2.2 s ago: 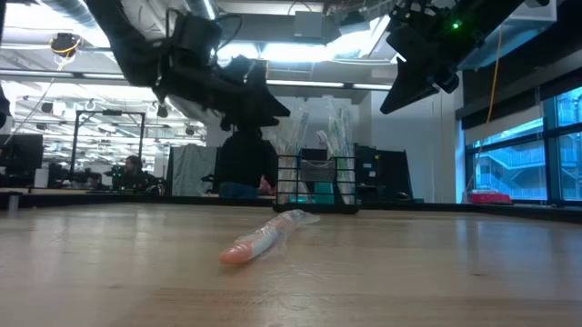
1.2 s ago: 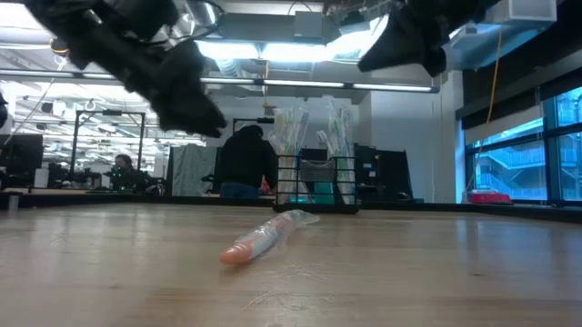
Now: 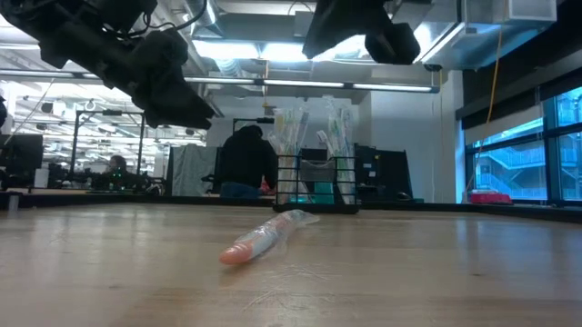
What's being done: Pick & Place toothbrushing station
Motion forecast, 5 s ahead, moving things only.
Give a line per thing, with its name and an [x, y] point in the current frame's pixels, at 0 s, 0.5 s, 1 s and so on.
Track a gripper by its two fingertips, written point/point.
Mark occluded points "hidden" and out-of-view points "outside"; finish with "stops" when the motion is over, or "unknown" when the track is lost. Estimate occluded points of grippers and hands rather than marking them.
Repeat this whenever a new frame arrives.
wrapped orange and white toothbrush: [266, 236] [266, 236] [266, 236] [266, 236] [275, 235] [307, 206] [340, 177] [372, 148] [377, 131] [379, 139] [363, 120]
robot's left gripper: [209, 126]/[212, 117] [208, 124]/[208, 113] [206, 123]/[205, 113] [204, 126]/[203, 116] [201, 130]/[201, 120] [201, 130]/[201, 120] [195, 138]/[195, 128] [191, 142]/[191, 133] stops
robot's right gripper: [308, 55]/[311, 57] [297, 100]/[328, 121] [285, 179]/[325, 197] [278, 212]/[312, 225] [297, 227]/[317, 232] [317, 231]/[318, 231] [320, 208]/[321, 208] [321, 131]/[322, 131] [342, 98]/[343, 98] [369, 116]/[370, 116] [355, 95]/[356, 95]

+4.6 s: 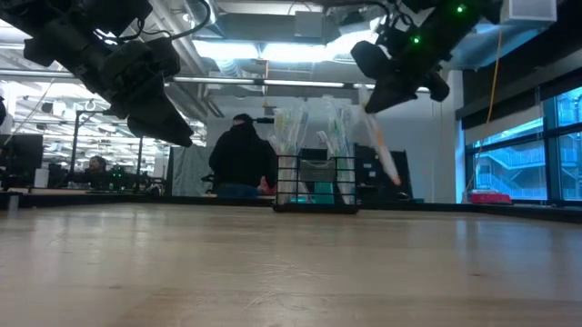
wrapped orange and white toothbrush: [379, 141] [359, 115] [347, 108] [347, 138] [345, 156] [345, 159] [342, 155] stops
robot's left gripper: [190, 144]/[189, 136] [190, 143]/[190, 135] [190, 143]/[190, 135] [190, 143]/[190, 135] [190, 143]/[190, 135] [190, 144]/[190, 135] [190, 144]/[190, 135] [190, 144]/[190, 135] [190, 144]/[190, 135] [196, 135]/[195, 129] [187, 82]/[187, 81]
robot's right gripper: [369, 112]/[370, 113] [352, 88]/[353, 88] [351, 72]/[352, 73] [345, 103]/[345, 103] [340, 126]/[341, 126] [337, 130]/[343, 130] [330, 119]/[348, 121] [334, 111]/[351, 112] [338, 82]/[356, 86] [341, 40]/[351, 51] [374, 23]/[370, 44]

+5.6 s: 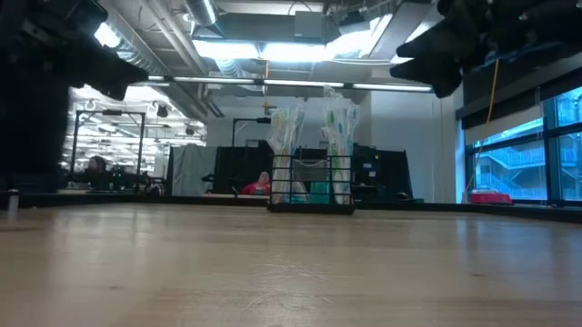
robot's left gripper: [147, 79]/[147, 79] [134, 55]/[134, 55] [141, 69]/[141, 69] [149, 67]/[149, 67] [140, 70]/[140, 70] [128, 62]/[128, 62] stops
robot's right gripper: [397, 53]/[390, 72] [414, 47]/[406, 64] [432, 9]/[424, 28] [457, 5]/[447, 27] [454, 46]/[443, 66] [453, 55]/[443, 73] [453, 72]/[443, 85] stops

